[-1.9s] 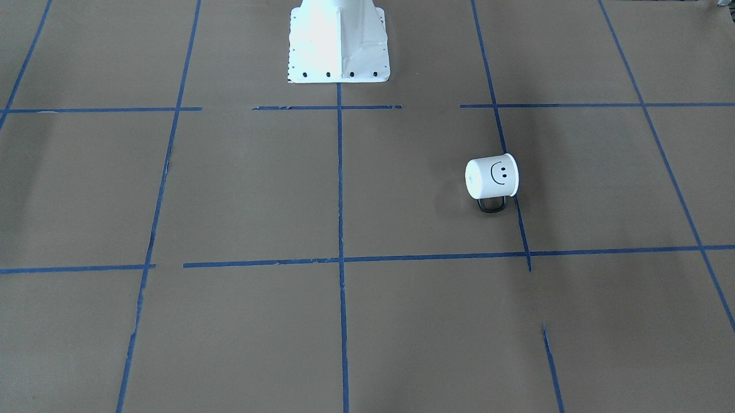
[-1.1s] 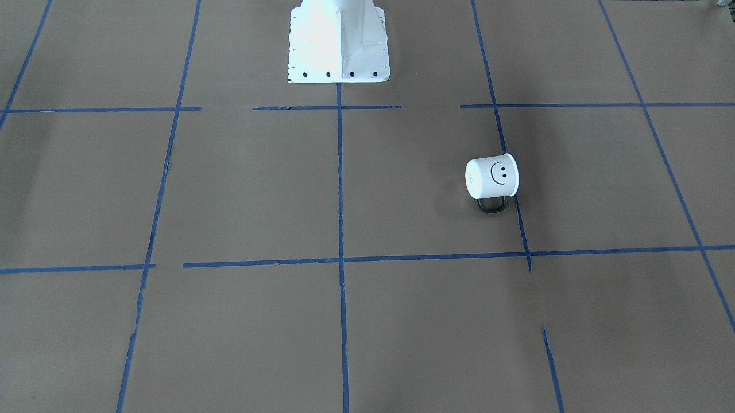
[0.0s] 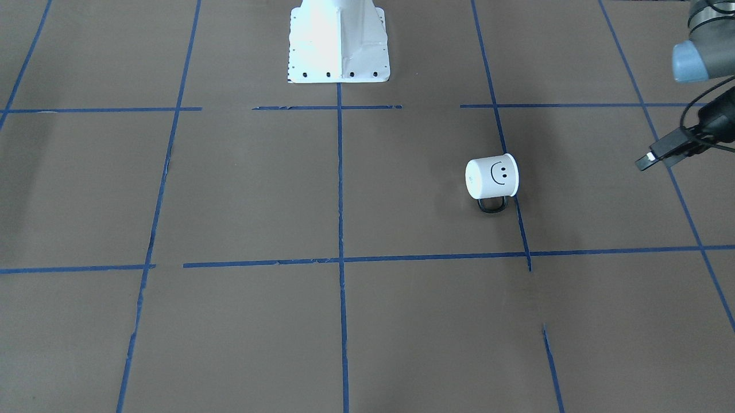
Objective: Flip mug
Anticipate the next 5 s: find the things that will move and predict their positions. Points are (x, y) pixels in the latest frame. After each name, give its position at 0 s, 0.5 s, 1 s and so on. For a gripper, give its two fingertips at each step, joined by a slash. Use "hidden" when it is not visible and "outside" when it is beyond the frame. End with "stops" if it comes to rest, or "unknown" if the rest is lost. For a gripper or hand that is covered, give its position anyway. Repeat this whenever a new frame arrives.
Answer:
white smiley mug: (491, 179) (491, 179) (491, 179) (490, 179) (489, 179) (489, 179) (489, 179) (489, 179) (473, 180) (456, 182) (427, 192)
robot's left gripper: (664, 164)/(639, 166) (589, 166)/(577, 164) (562, 151)/(560, 142) (521, 159)/(522, 145) (509, 162)/(506, 145) (506, 167)/(502, 150) (496, 176)/(492, 159) (492, 179)/(489, 166) (486, 170)/(486, 169) (475, 162)/(474, 161) (413, 192)/(412, 192)

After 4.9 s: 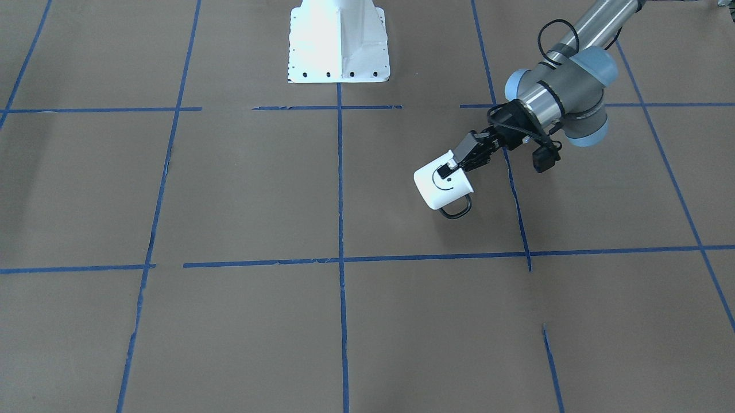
white smiley mug: (443, 184) (388, 215) (370, 212) (359, 204) (348, 196) stops
robot's left gripper: (439, 179)/(438, 178) (372, 214)/(371, 214) (334, 219)/(331, 219) (332, 214)/(330, 215) (327, 205)/(325, 206) (327, 203)/(325, 204) (329, 202)/(327, 203) (342, 193)/(312, 204) (364, 173)/(320, 184) (460, 180)/(412, 185) (636, 186)/(581, 183)

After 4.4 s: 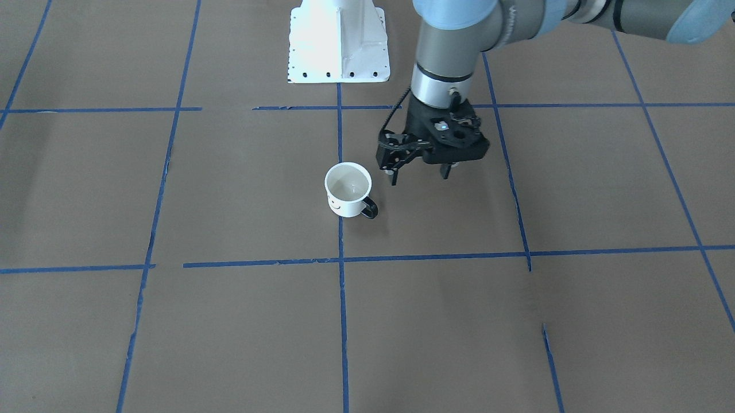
robot's left gripper: (440, 177)/(393, 183) (610, 187)/(555, 184) outside/(711, 163) outside outside outside outside outside outside stops

